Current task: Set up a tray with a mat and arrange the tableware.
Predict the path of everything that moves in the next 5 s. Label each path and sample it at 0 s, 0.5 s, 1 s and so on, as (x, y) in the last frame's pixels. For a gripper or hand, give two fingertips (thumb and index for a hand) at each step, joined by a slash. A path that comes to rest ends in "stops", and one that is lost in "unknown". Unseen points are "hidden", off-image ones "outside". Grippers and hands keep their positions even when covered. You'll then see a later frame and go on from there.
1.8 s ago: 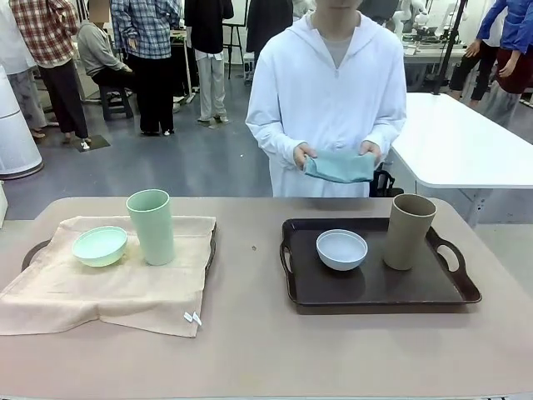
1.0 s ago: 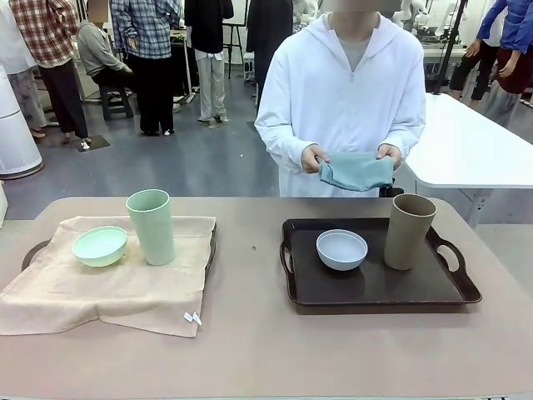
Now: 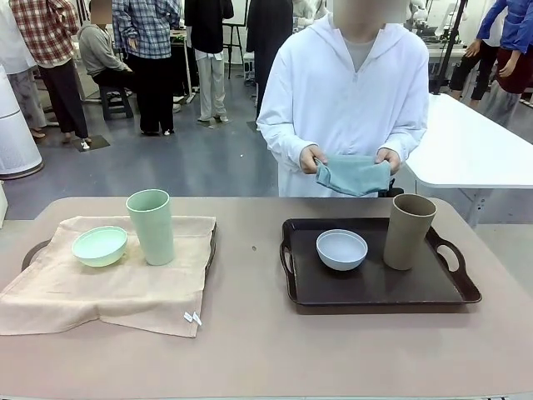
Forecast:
teal cloth mat: (353, 174) (348, 171) (343, 168) (319, 157) (322, 155) (325, 154) (328, 156) (333, 161) (340, 163) (347, 164) (354, 165)
hand on the left: (326, 162)/(320, 168) (320, 160)/(314, 167) (320, 153)/(311, 161) (317, 126)/(308, 131) (323, 125)/(315, 131) (328, 125)/(322, 131) (331, 125)/(327, 132) (331, 129)/(328, 135) (316, 134)/(313, 141) (297, 140)/(294, 147) (279, 147)/(275, 153)
hand on the right: (376, 162)/(384, 168) (372, 155)/(381, 162) (367, 151)/(375, 158) (361, 163)/(361, 170) (352, 149)/(353, 158) (344, 134)/(345, 145) (340, 128)/(343, 138) (345, 132)/(348, 140) (365, 137)/(369, 144) (390, 142)/(394, 149) (414, 148)/(420, 153)
robot's left gripper: outside outside outside (13, 114)/(9, 149) (86, 145)/(65, 168) (183, 170)/(147, 187) (243, 183)/(209, 193) (240, 180)/(206, 190) (273, 189)/(238, 198) (327, 203)/(291, 209) (327, 196)/(292, 204)
robot's right gripper: outside outside outside outside outside outside (525, 228)/(531, 215) (530, 228)/outside (497, 214)/(510, 225) (481, 212)/(500, 232) (475, 210)/(495, 230)

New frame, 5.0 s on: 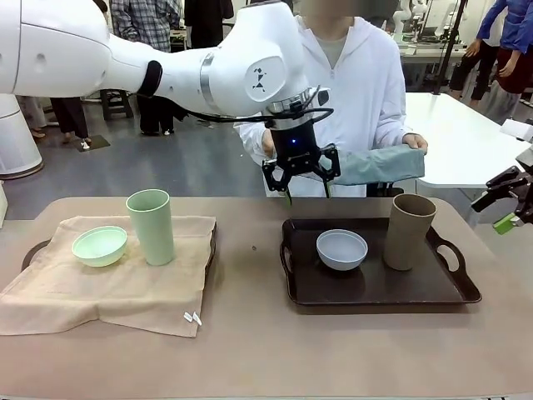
teal cloth mat: (354, 165) (350, 180) (332, 170) (335, 172) (337, 173) (336, 173) (337, 172) (341, 169) stops
hand on the left: (279, 147)/(275, 153) (300, 155)/(296, 161) (321, 115)/(316, 121) (337, 118)/(333, 123) (338, 118)/(334, 124) (341, 123)/(335, 126) (338, 121)/(335, 126) (343, 114)/(343, 123) (339, 117)/(347, 126) (337, 123)/(338, 129) (334, 129)/(328, 134)
hand on the right: (414, 148)/(420, 153) (391, 176)/(397, 181) (364, 154)/(357, 162) (343, 115)/(344, 121) (343, 118)/(344, 124) (341, 122)/(346, 130) (348, 122)/(347, 131) (351, 117)/(349, 125) (353, 121)/(358, 128) (351, 120)/(357, 129) (346, 123)/(356, 134)
robot's left gripper: (327, 196)/(292, 204) (331, 204)/(296, 208) (329, 209)/(295, 211) (329, 227)/(295, 227) (335, 236)/(302, 232) (335, 233)/(302, 229) (333, 234)/(301, 231) (331, 244)/(299, 240) (330, 246)/(299, 243) (323, 247)/(308, 246) (317, 247)/(315, 247)
robot's right gripper: (475, 210)/(495, 230) (446, 216)/(464, 235) (440, 215)/(458, 236) (430, 215)/(447, 239) (422, 221)/(439, 244) (408, 221)/(423, 243) (400, 225)/(415, 247) (394, 225)/(409, 247) (390, 230)/(405, 252) (388, 235)/(398, 250) (388, 237)/(395, 248)

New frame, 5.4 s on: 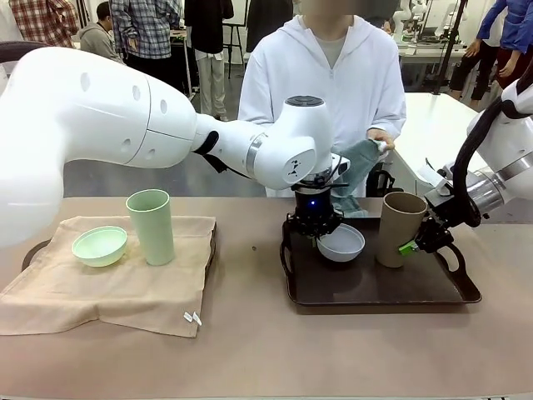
pale blue bowl: (340, 242) (339, 212) (338, 181) (338, 168) (339, 168) (339, 168) (339, 168) (338, 168) (338, 168) (338, 168) (337, 180)
tall brown cup: (400, 229) (431, 197) (463, 164) (474, 148) (475, 148) (476, 148) (476, 148) (476, 148) (476, 148) (476, 148) (466, 165)
teal cloth mat: (340, 171) (343, 153) (347, 135) (347, 161) (369, 205) (376, 246) (378, 273) stops
hand on the left: (304, 142)/(300, 148) (290, 115)/(289, 122) (277, 88)/(278, 96) (278, 119)/(277, 127) (286, 191)/(283, 202) (291, 248)/(285, 262) (278, 233)/(275, 248) (280, 219)/(275, 230) (280, 208)/(273, 215) (273, 197)/(267, 202) outside
hand on the right: (371, 137)/(380, 145) (394, 108)/(396, 116) (417, 79)/(412, 87) (433, 111)/(427, 118) (474, 188)/(470, 197) (498, 247)/(499, 256) (452, 236)/(455, 242) (426, 221)/(435, 224) (398, 208)/(404, 209) (360, 197)/(351, 197) outside
robot's left gripper: (318, 245)/(316, 245) (308, 238)/(306, 238) (307, 184)/(305, 184) (309, 172)/(307, 172) (310, 172)/(308, 172) (310, 172)/(308, 172) (310, 172)/(308, 172) (310, 172)/(308, 172) (310, 172)/(308, 172) (310, 172)/(308, 172) (308, 178)/(306, 178)
robot's right gripper: (388, 238)/(394, 247) (403, 219)/(418, 237) (451, 171)/(474, 192) (451, 160)/(475, 182) (453, 159)/(476, 181) (453, 159)/(476, 181) (453, 159)/(476, 181) (453, 159)/(476, 181) (453, 159)/(476, 181) (453, 159)/(476, 181) (450, 166)/(474, 187)

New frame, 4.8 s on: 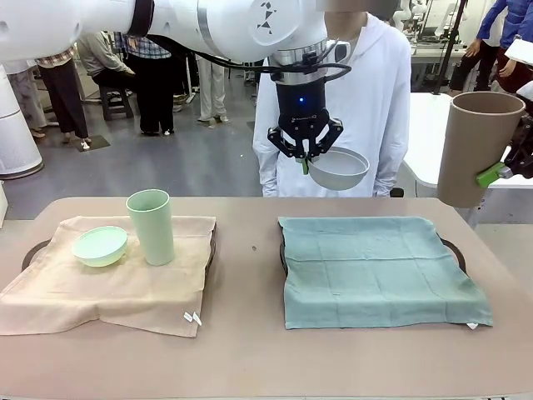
pale blue bowl: (338, 168) (335, 198) (328, 226) (326, 231) (334, 233) (339, 241) (340, 251) stops
tall brown cup: (476, 148) (450, 190) (421, 224) (421, 223) (418, 229) (413, 236) (409, 237) stops
robot's left gripper: (310, 172)/(308, 172) (310, 201)/(308, 202) (304, 231)/(303, 232) (304, 234)/(302, 234) (313, 236)/(311, 236) (315, 246)/(313, 246) (327, 251)/(306, 251) (330, 251)/(302, 251) (328, 238)/(292, 237) (301, 217)/(262, 209) (259, 179)/(217, 163)
robot's right gripper: (453, 159)/(477, 181) (431, 196)/(453, 216) (407, 231)/(424, 251) (406, 229)/(421, 249) (403, 234)/(420, 256) (396, 238)/(412, 262) (394, 237)/(411, 263) (406, 236)/(421, 261) (437, 223)/(442, 242) (474, 203)/(462, 220) (457, 157)/(429, 171)

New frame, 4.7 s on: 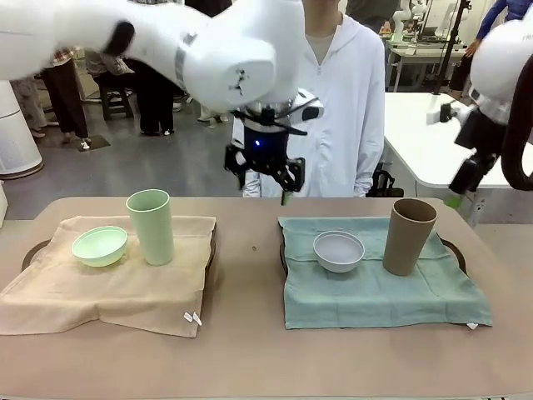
robot's left gripper: (282, 201)/(242, 187) (253, 171)/(210, 156) (254, 170)/(211, 156) (254, 171)/(211, 157) (254, 171)/(211, 157) (254, 170)/(210, 157) (150, 145)/(105, 139) (60, 164)/(14, 165) (67, 166)/(22, 166) (17, 197)/outside outside
robot's right gripper: (468, 188)/(449, 203) (465, 146)/(432, 158) (467, 145)/(433, 157) (466, 145)/(432, 157) (466, 145)/(432, 157) (466, 145)/(432, 157) (491, 155)/(455, 164) outside/(531, 158) outside outside outside

